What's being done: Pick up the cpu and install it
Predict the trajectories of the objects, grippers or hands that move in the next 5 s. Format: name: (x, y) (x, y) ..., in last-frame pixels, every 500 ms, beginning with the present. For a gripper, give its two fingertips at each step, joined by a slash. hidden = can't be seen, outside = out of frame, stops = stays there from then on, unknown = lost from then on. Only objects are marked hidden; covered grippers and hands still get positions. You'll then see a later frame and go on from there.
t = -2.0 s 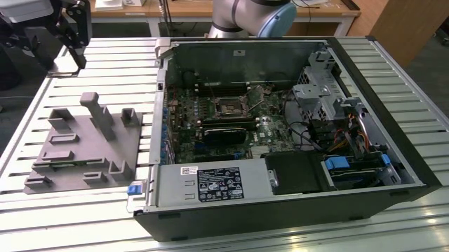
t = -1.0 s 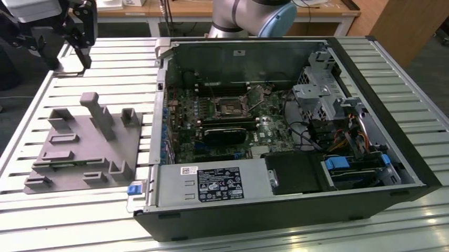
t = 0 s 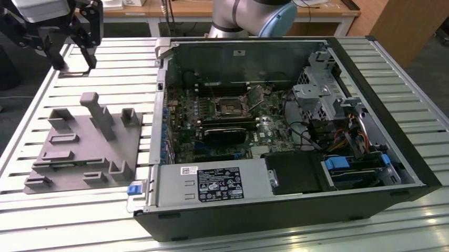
square silver CPU: (75, 65) (79, 65) (83, 65) (87, 65) (91, 65) (96, 64) (101, 64) (106, 64) (113, 64) (122, 64) (133, 63)
gripper: (94, 72)/(66, 73) (98, 72)/(70, 73) (101, 71)/(73, 73) (105, 71)/(78, 72) (110, 71)/(82, 72) (114, 71)/(87, 72) (118, 71)/(91, 72) (124, 71)/(97, 72) (129, 70)/(102, 72) (137, 70)/(111, 71) (149, 69)/(122, 70)

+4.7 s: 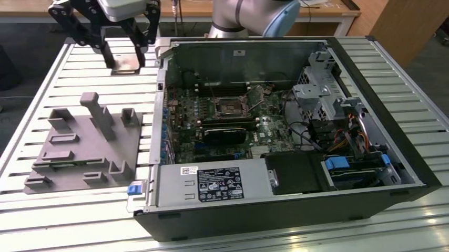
square silver CPU: (126, 64) (137, 63) (149, 61) (160, 59) (169, 57) (178, 55) (185, 54) (190, 53) (195, 51) (200, 50) (204, 48)
gripper: (141, 70)/(115, 71) (153, 69)/(127, 70) (164, 67)/(138, 68) (174, 65)/(149, 66) (183, 63)/(158, 64) (191, 61)/(166, 62) (197, 60)/(173, 61) (202, 59)/(179, 60) (207, 57)/(184, 58) (211, 55)/(188, 56) (215, 53)/(192, 54)

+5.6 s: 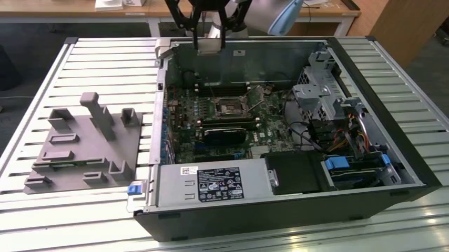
square silver CPU: (209, 46) (216, 45) (222, 45) (227, 44) (230, 45) stops
gripper: (220, 51)/(197, 52) (226, 50)/(204, 50) (232, 49)/(210, 50) (237, 49)/(215, 49) (241, 49)/(219, 49) (241, 49)/(220, 50) (242, 50)/(220, 49) stops

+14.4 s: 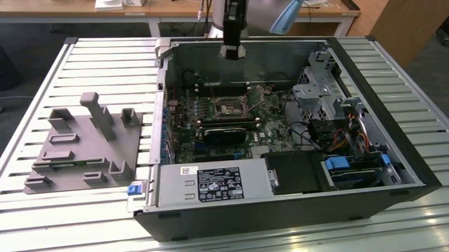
square silver CPU: (232, 51) (232, 52) (232, 52) (232, 53) (232, 54) (232, 57) (232, 60) (232, 62) (233, 64) (233, 67) (234, 69)
gripper: (232, 63)/(234, 51) (231, 64)/(234, 51) (230, 64)/(235, 52) (232, 65)/(234, 52) (233, 66)/(233, 53) (233, 68)/(232, 55) (234, 71)/(231, 58) (234, 74)/(230, 61) (234, 76)/(230, 64) (235, 78)/(231, 66) (236, 81)/(232, 69)

